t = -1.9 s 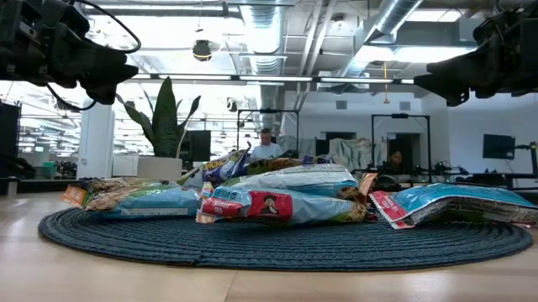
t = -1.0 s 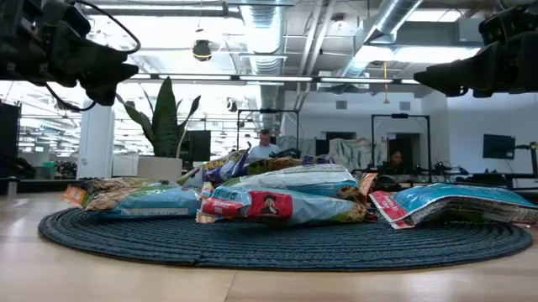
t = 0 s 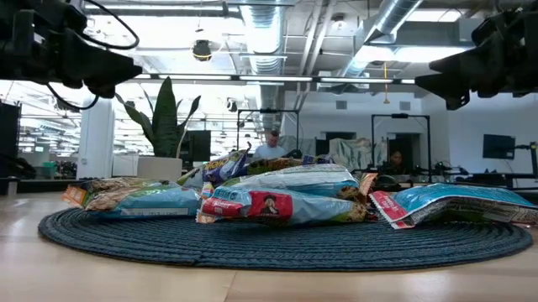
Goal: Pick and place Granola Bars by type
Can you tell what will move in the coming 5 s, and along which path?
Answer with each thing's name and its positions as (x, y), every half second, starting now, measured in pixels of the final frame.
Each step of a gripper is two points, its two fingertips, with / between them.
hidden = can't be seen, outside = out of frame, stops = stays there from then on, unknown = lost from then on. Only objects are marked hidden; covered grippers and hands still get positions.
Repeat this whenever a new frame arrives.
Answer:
blue and red granola bar: (456, 206) (456, 206) (456, 206) (456, 206) (456, 206) (456, 206) (455, 206) (453, 206) (452, 204) (455, 201) (444, 184)
robot's left gripper: (141, 70)/(133, 63) (140, 70)/(130, 62) (139, 55)/(129, 51) (137, 19)/(129, 13) outside (207, 31)/(197, 27) (207, 43)/(197, 40) (206, 47)/(196, 44) (206, 51)/(197, 48) stops
robot's right gripper: (429, 66)/(415, 80) (440, 23)/(421, 41) (420, 3)/(404, 22) (358, 32)/(352, 46) (345, 58)/(331, 73) (419, 100)/(390, 116) (443, 181)/(412, 184) (455, 155)/(418, 166) (485, 214)/(447, 209) (464, 207)/(454, 205) (443, 184)/(441, 183)

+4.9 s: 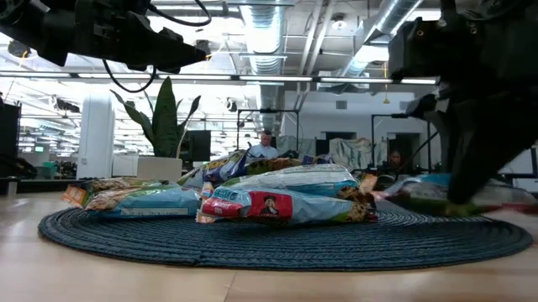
blue and red granola bar: (454, 195) (403, 140) (342, 124) (296, 129) hidden hidden hidden hidden hidden hidden hidden
purple granola bar: (214, 171) (214, 171) (214, 171) (214, 171) (214, 171) (214, 171) (214, 171) (214, 171) (214, 171) (202, 169) (155, 148)
robot's left gripper: (205, 54)/(196, 51) (207, 58)/(199, 55) (207, 64)/(200, 62) (207, 73)/(201, 72) (207, 76)/(201, 76) (199, 94)/(191, 94) (185, 110)/(165, 108) (226, 139)/(205, 142) (212, 166)/(191, 171) (209, 180)/(187, 185) (208, 184)/(200, 187)
robot's right gripper: (453, 200)/(451, 199) (400, 133)/(398, 132) (345, 126)/(344, 125) (288, 130)/(289, 129) (287, 137)/(293, 134) (284, 132)/(282, 129) (327, 124)/(315, 122) (392, 111)/(376, 105) (411, 76)/(396, 70) (409, 67)/(396, 62) (413, 88)/(401, 80)

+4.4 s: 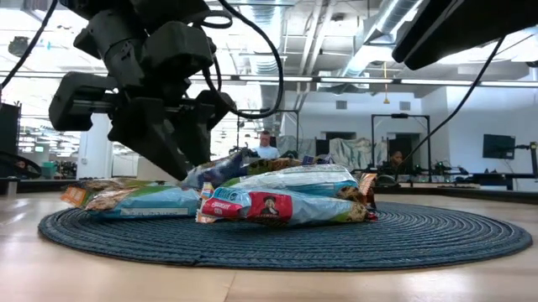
purple granola bar: (212, 173) (164, 152) (117, 131) (69, 110) hidden hidden hidden hidden hidden hidden hidden
light blue and orange granola bar: (294, 180) (294, 180) (294, 180) (294, 180) (294, 180) (294, 180) (294, 180) (294, 180) (300, 182) (314, 168) (342, 128)
blue and red chocolate chip granola bar: (284, 206) (284, 206) (284, 206) (284, 206) (284, 206) (284, 206) (284, 206) (284, 206) (291, 206) (296, 206) (297, 206)
robot's left gripper: (209, 172)/(187, 177) (209, 184)/(196, 189) (204, 164)/(201, 164) (63, 112)/(59, 112) outside outside outside outside outside outside outside
robot's right gripper: (409, 65)/(396, 60) (413, 88)/(401, 81) (410, 87)/(400, 80) (402, 88)/(393, 80) (371, 120)/(367, 110) (331, 107)/(323, 99) (277, 77)/(267, 83) (259, 145)/(252, 143) (267, 188)/(261, 181) (273, 190)/(271, 188) (285, 127)/(284, 126)

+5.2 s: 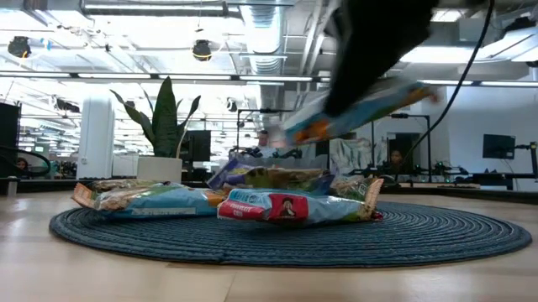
purple granola bar: (271, 178) (271, 178) (271, 178) (272, 179) (272, 179) (272, 179) (272, 179) (270, 180) (267, 170) (229, 106) (57, 8)
robot's left gripper: outside outside outside outside (109, 67)/(88, 83) (224, 97)/(197, 103) (273, 110)/(248, 115) (278, 164)/(255, 175) (266, 187)/(258, 191) (254, 110)/(251, 111) (6, 2)/outside
robot's right gripper: (332, 111)/(331, 111) outside outside outside outside/(435, 3) outside outside outside outside outside outside

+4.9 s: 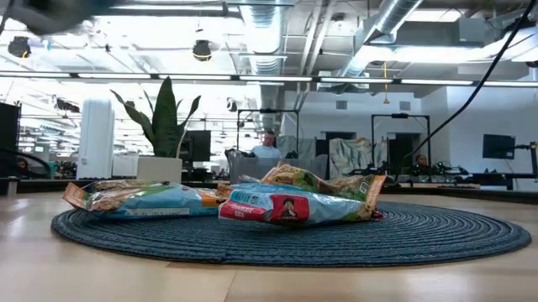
robot's left gripper: (71, 19)/(64, 17) outside outside outside outside outside/(69, 3) (107, 38)/(105, 51) (126, 50)/(127, 64) (136, 54)/(140, 67) (134, 56)/(137, 70) (134, 58)/(136, 72)
robot's right gripper: outside outside (365, 22)/(366, 27) (337, 57)/(341, 58) (296, 128)/(304, 127) (313, 142)/(318, 139) (352, 164)/(352, 155) (371, 162)/(370, 157) (349, 149)/(349, 151) (315, 165)/(317, 170) (314, 191)/(317, 193)

